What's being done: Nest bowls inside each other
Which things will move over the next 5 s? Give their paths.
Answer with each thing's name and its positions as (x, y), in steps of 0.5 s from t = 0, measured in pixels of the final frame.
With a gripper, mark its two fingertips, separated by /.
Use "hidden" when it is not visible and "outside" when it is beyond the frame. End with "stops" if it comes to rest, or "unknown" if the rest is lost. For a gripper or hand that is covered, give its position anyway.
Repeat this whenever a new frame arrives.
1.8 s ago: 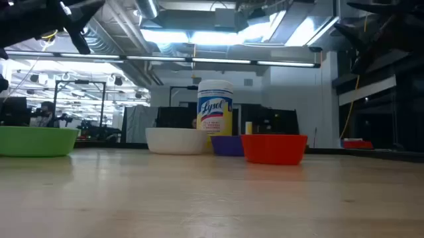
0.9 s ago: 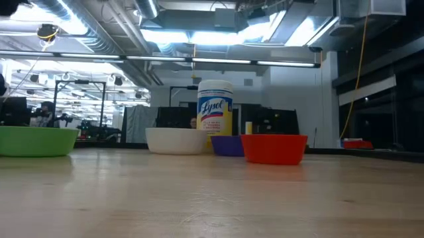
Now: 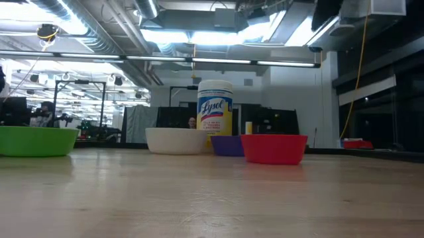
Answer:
teal bowl: hidden hidden hidden hidden hidden hidden hidden (286, 143) (284, 128) (278, 100) (228, 92)
white bowl: (177, 141) (177, 141) (177, 141) (177, 141) (177, 141) (177, 141) (176, 141) (173, 141) (164, 141) stops
Lysol wipes canister: (215, 116) (215, 116) (215, 116) (215, 116) (215, 116) (214, 116) (213, 116) (210, 116) (203, 115) stops
robot's right gripper: (312, 30)/(312, 34) (289, 85)/(289, 88) (277, 123)/(279, 125) (274, 128)/(275, 129) (277, 132)/(277, 133) (285, 140)/(286, 141) (283, 141)/(283, 141) (287, 140)/(287, 140) (284, 119)/(284, 119) (283, 76)/(283, 76) (223, 30)/(223, 30)

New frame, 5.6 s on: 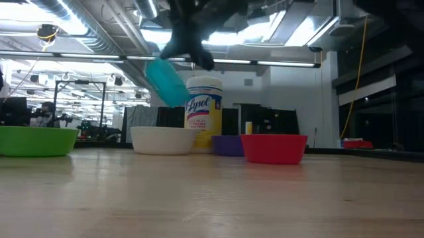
teal bowl: (168, 83) (173, 101) (165, 109) (163, 109) hidden hidden hidden hidden hidden hidden hidden
red bowl: (274, 149) (274, 149) (274, 149) (274, 149) (274, 149) (274, 149) (274, 149) (273, 149) (269, 147) (266, 146) (245, 124)
robot's right gripper: (162, 59)/(162, 59) (168, 79)/(168, 79) (160, 89)/(160, 89) (155, 86)/(156, 87) (153, 84)/(157, 90) (143, 39)/(145, 46) (250, 46)/(248, 52) (293, 89)/(290, 99) (291, 119)/(286, 125) (286, 136)/(281, 142) (255, 137)/(255, 137)

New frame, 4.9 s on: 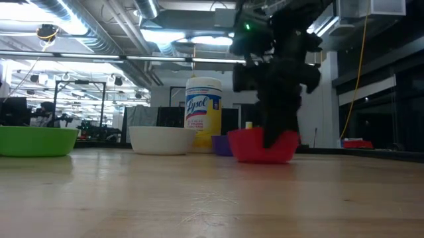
red bowl: (263, 145) (194, 85) (169, 96) (167, 110) (165, 119) (163, 122) (163, 125) hidden hidden hidden hidden
robot's left gripper: outside outside outside outside outside outside outside outside outside outside (87, 1)/(87, 0)
robot's right gripper: (266, 149)/(266, 149) (184, 67)/(184, 67) (157, 88)/(158, 88) (160, 108)/(160, 108) (159, 121)/(159, 121) (151, 115)/(154, 118) (157, 120)/(158, 120) (157, 120)/(158, 121) (160, 124)/(164, 125) (179, 112)/(179, 115) (202, 87)/(201, 90)

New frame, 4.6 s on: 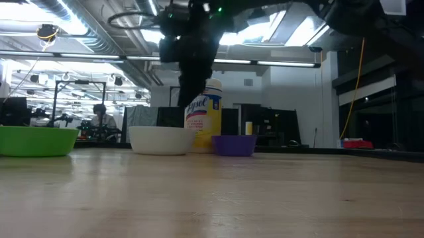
purple bowl: (234, 145) (234, 145) (234, 145) (234, 145) (240, 118) (247, 88) (245, 64) (227, 57) (213, 58) (206, 59) (204, 60)
robot's left gripper: outside (86, 0)/outside outside outside outside (105, 27)/(105, 27) (163, 11)/(163, 11) (178, 38)/(178, 38) (180, 46)/(183, 41) (180, 52)/(183, 46) (183, 62)/(183, 61)
robot's right gripper: (181, 106)/(181, 110) (211, 99)/(210, 102) (237, 124)/(236, 125) (237, 137)/(235, 138) (241, 118)/(241, 119) (252, 72)/(252, 72) (245, 53)/(245, 53) (236, 61)/(236, 61) (213, 55)/(213, 55) (206, 51)/(206, 51) (202, 48)/(202, 48)

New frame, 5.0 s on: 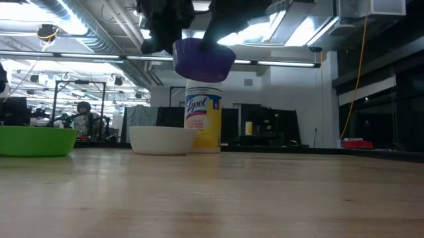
purple bowl: (204, 60) (181, 65) (174, 90) (166, 111) (162, 123) hidden hidden hidden hidden hidden hidden
robot's left gripper: (183, 62)/(183, 62) (171, 66)/(171, 66) (162, 87)/(162, 87) (153, 105)/(153, 105) (154, 117)/(154, 117) (151, 116)/(156, 115) (97, 75)/(97, 74) (51, 93)/(50, 92) (57, 124)/(58, 123) (45, 113)/(43, 113) (55, 125)/(53, 124)
robot's right gripper: (201, 48)/(201, 48) (190, 13)/(189, 18) (223, 10)/(220, 18) outside outside outside outside outside outside outside outside

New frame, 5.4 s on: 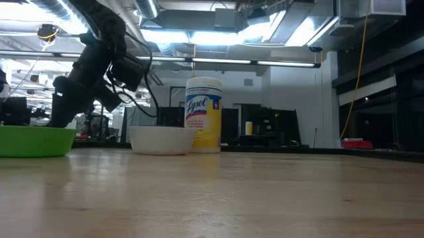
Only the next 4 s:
green bowl: (30, 141) (99, 112) (149, 103) (164, 110) (163, 120) (163, 127) (164, 131) stops
robot's left gripper: (55, 133)/(54, 133) (76, 121)/(76, 121) (141, 98)/(141, 98) (147, 110)/(147, 110) (146, 114)/(146, 114) (150, 117)/(154, 114) (176, 26)/(177, 19) (167, 9)/(168, 5) (148, 41)/(148, 40)
robot's right gripper: outside outside outside outside outside outside outside (316, 4)/(314, 12) (333, 51)/(329, 56)

